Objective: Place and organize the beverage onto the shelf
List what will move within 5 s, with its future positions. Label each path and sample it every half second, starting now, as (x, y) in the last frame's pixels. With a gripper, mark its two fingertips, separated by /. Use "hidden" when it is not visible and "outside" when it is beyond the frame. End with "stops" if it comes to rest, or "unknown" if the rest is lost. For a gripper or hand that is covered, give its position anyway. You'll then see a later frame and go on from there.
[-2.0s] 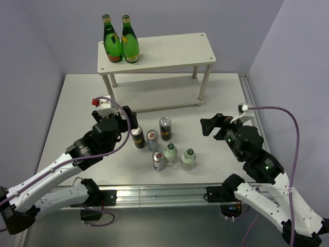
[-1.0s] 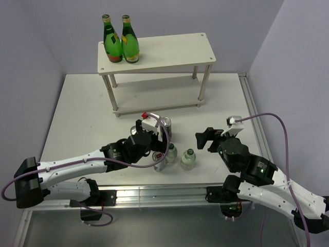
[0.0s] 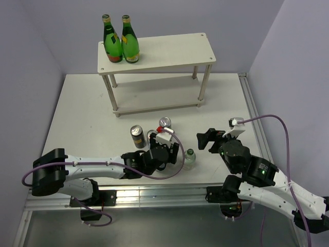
clear glass bottle with green cap: (171, 154) (171, 154) (171, 154) (170, 152) hidden (171, 120) (144, 99) hidden hidden hidden hidden
robot's left gripper: (164, 142)/(178, 149) (167, 142)/(177, 146) (169, 141)/(175, 143) (169, 141)/(174, 143) (172, 135)/(177, 138) (169, 107)/(175, 109) (137, 83)/(143, 84) (130, 86)/(136, 85) (124, 86)/(130, 85) (119, 83)/(124, 81) (117, 81)/(125, 78)

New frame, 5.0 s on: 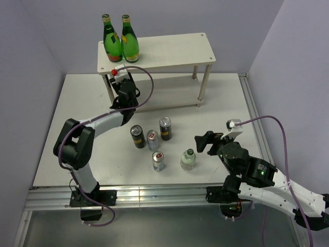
robot's left gripper: (117, 81)/(126, 78) (115, 83)/(132, 78) (120, 90)/(139, 86) (163, 128)/(179, 139) (182, 151)/(194, 165) (185, 145)/(199, 156) (191, 144)/(195, 147) (189, 142)/(193, 145) (188, 110)/(194, 113) (159, 80)/(164, 82) (142, 83)/(148, 84)

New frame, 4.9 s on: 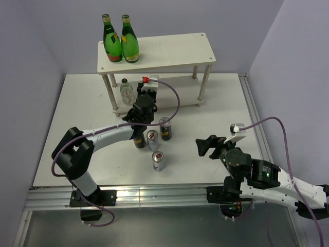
robot's left gripper: (144, 84)/(149, 85) (139, 84)/(145, 84) (136, 81)/(141, 80) (131, 77)/(147, 74) (133, 80)/(152, 78) (139, 112)/(160, 112) (128, 139)/(148, 138) (131, 143)/(150, 142) (129, 139)/(146, 137) (128, 138)/(146, 136) (127, 138)/(144, 135)
robot's right gripper: (197, 140)/(213, 139) (195, 142)/(212, 141) (194, 144)/(211, 142) (194, 143)/(212, 142) (194, 143)/(212, 142) (181, 143)/(199, 139) (161, 137)/(179, 134) (161, 130)/(177, 128) (160, 128)/(177, 127) stops

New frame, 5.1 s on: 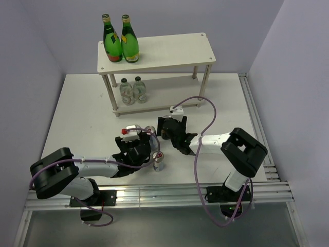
black can with yellow band: (166, 128) (168, 127) (172, 124) (183, 101) (190, 52) (187, 37) stops
black can with yellow band: (138, 137) (138, 137) hidden hidden hidden hidden hidden hidden hidden hidden (138, 76)
robot's left gripper: (126, 138)/(144, 135) (127, 138)/(143, 134) (129, 134)/(139, 132) (128, 136)/(139, 134) (126, 134)/(138, 132) (122, 137)/(134, 136) (124, 138)/(136, 137) (125, 137)/(137, 136) (124, 135)/(137, 134) (123, 127)/(136, 126) (132, 67)/(147, 67)
robot's right gripper: (160, 125)/(176, 125) (162, 123)/(173, 123) (169, 126)/(180, 126) (178, 93)/(192, 94) (182, 40)/(198, 41) (183, 34)/(197, 34) (182, 38)/(196, 38) (181, 36)/(197, 37) (178, 43)/(198, 44) (182, 49)/(202, 50) (185, 88)/(205, 88)

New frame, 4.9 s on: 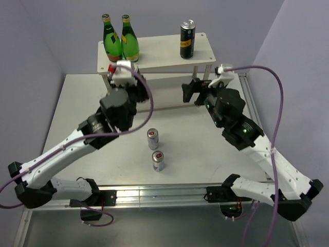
black can with yellow band: (134, 81) (165, 39) (160, 38) (168, 42) (171, 42) (174, 42) stops
robot's left gripper: (130, 79)/(145, 79) (160, 37)/(174, 39) (156, 39)/(169, 42) (167, 42)/(178, 46) (169, 42)/(181, 47) (170, 46)/(183, 51) (164, 51)/(182, 59) (158, 84)/(177, 93) (136, 108)/(155, 115) (133, 115)/(153, 121) (133, 117)/(152, 123)
robot's right gripper: (184, 83)/(204, 83) (194, 108)/(213, 107) (195, 110)/(214, 109) (195, 111)/(213, 109) (195, 110)/(214, 109) (195, 111)/(214, 110) (195, 111)/(213, 110) (178, 129)/(194, 125) (163, 168)/(178, 160) (153, 167)/(169, 160) (149, 161)/(161, 156)

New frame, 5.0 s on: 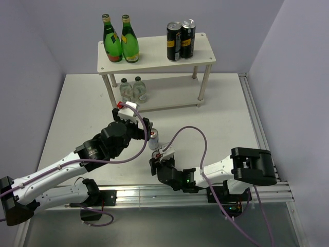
silver and blue can with red tab: (158, 161) (167, 156) (188, 129) (180, 105) hidden hidden (182, 87) stops
robot's left gripper: (133, 117)/(152, 123) (133, 117)/(152, 123) (134, 120)/(153, 126) (137, 125)/(155, 131) (139, 129)/(156, 135) (140, 129)/(158, 135) (141, 129)/(158, 136) (140, 133)/(156, 140) (144, 142)/(160, 148) (150, 137)/(164, 141) (159, 125)/(169, 127)
robot's right gripper: (149, 161)/(160, 156) (158, 155)/(169, 152) (180, 126)/(191, 127) (176, 97)/(187, 99) (176, 86)/(186, 87) (178, 84)/(188, 86) (177, 89)/(192, 91) (177, 98)/(194, 100) (187, 117)/(203, 119) (197, 124)/(213, 127) (198, 126)/(214, 129)

